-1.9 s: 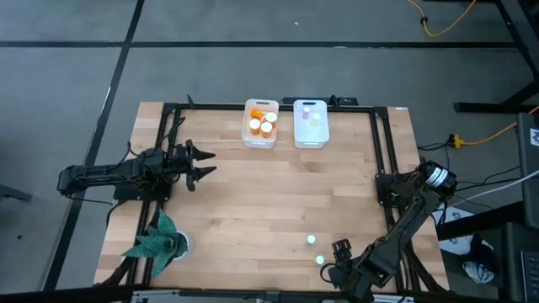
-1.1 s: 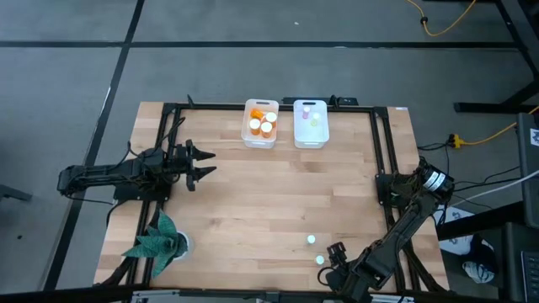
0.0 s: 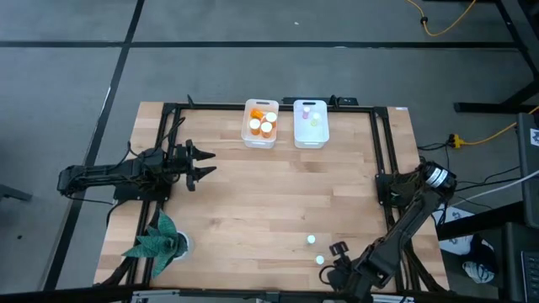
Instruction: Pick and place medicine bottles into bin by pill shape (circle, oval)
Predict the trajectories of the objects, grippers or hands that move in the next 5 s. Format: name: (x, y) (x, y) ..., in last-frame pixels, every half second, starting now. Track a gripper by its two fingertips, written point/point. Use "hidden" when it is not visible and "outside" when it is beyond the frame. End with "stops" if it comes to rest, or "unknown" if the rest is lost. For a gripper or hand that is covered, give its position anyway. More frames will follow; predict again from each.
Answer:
robot's right gripper: (339, 281)/(336, 274) (336, 249)/(337, 242) (320, 207)/(321, 201) (314, 160)/(316, 155) (313, 130)/(317, 127) (307, 130)/(311, 127) (304, 131)/(307, 128) (303, 131)/(308, 128) (303, 131)/(308, 127) (302, 129)/(307, 125) (320, 138)/(326, 133)

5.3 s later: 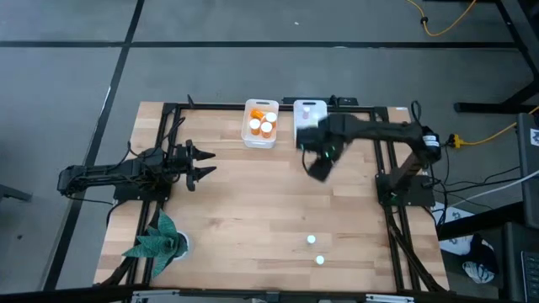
small green medicine bottle: (311, 240) (311, 240) (311, 240) (311, 240) (311, 240) (302, 191) hidden hidden hidden hidden hidden
robot's right gripper: (325, 165)/(329, 159) (339, 212)/(342, 205) (328, 241)/(328, 233) (314, 245)/(312, 237) (309, 241)/(307, 233) (300, 220)/(300, 215) (310, 154)/(313, 149) (316, 130)/(320, 127) (315, 133)/(319, 130) (312, 132)/(318, 127) (309, 127)/(316, 121)

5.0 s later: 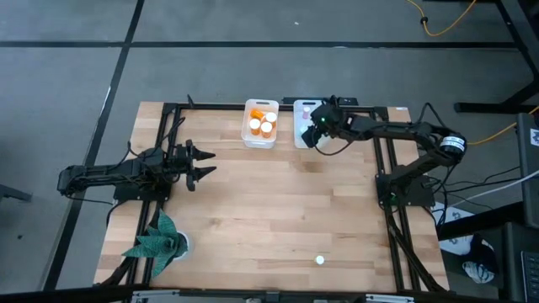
robot's right gripper: (309, 127)/(316, 122) (321, 153)/(327, 148) (341, 210)/(346, 203) (354, 253)/(355, 244) (347, 254)/(350, 240) (337, 266)/(337, 251) (329, 262)/(331, 246) (329, 262)/(331, 246) (326, 265)/(328, 250) (324, 265)/(326, 250) (318, 273)/(317, 257)

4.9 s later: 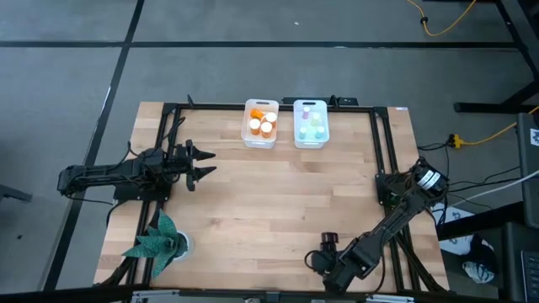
robot's right gripper: (319, 273)/(319, 257) (316, 272)/(315, 256) (315, 268)/(315, 258) (315, 266)/(315, 259) (309, 257)/(309, 250) (302, 211)/(304, 205) (320, 160)/(323, 155) (315, 141)/(318, 137) (302, 125)/(305, 122) (303, 123)/(306, 120) (303, 121)/(307, 118)

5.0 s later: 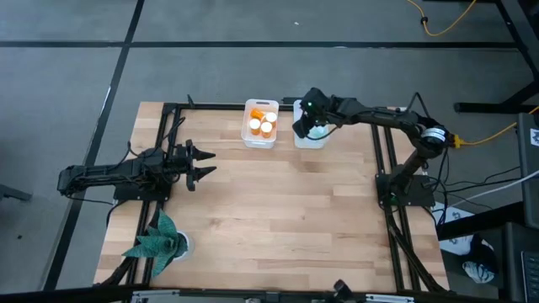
robot's right gripper: (303, 121)/(307, 118) (301, 119)/(305, 116) (303, 119)/(306, 117) (302, 121)/(306, 118) (300, 121)/(307, 116) (311, 119)/(318, 114) (313, 152)/(317, 144) (308, 174)/(310, 165) (319, 181)/(320, 171) (329, 181)/(329, 171) (335, 178)/(335, 167)

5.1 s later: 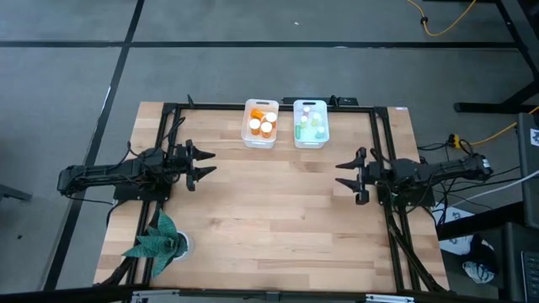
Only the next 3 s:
robot's right gripper: (336, 178)/(336, 167) (341, 183)/(340, 173) (344, 190)/(341, 179) stops

